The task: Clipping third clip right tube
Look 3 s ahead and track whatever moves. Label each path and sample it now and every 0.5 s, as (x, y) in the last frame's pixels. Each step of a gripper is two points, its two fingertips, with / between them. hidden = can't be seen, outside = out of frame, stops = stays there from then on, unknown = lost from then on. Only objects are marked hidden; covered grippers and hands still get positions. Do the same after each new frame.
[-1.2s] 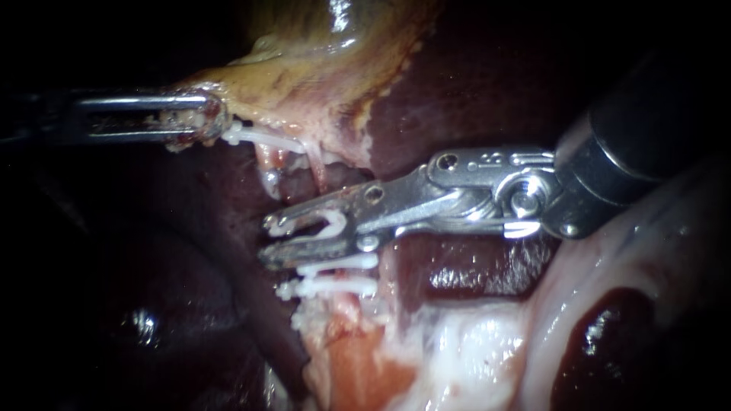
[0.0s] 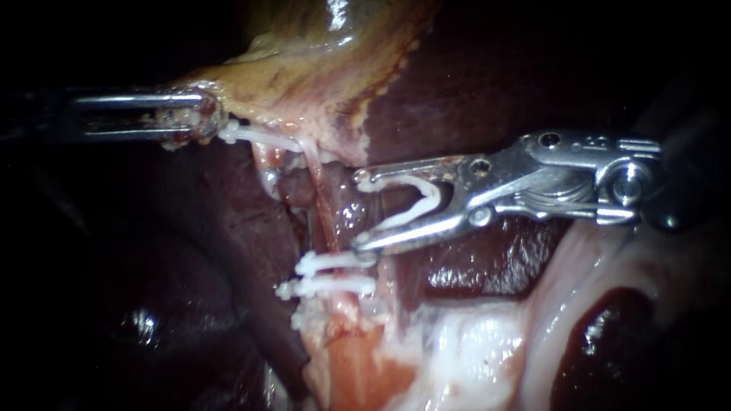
white surgical clip: (400, 205) (369, 205) (332, 211) (310, 220) (302, 204) (297, 189) (299, 187)
thin reddish tube: (327, 223) (326, 223) (324, 223) (315, 224) (309, 220) (317, 217) (321, 217)
right gripper: (356, 178)/(354, 245) (330, 178)/(324, 241) (297, 184)/(285, 244) (269, 195)/(259, 255) (250, 182)/(246, 240) (244, 176)/(240, 212) (246, 182)/(245, 200)

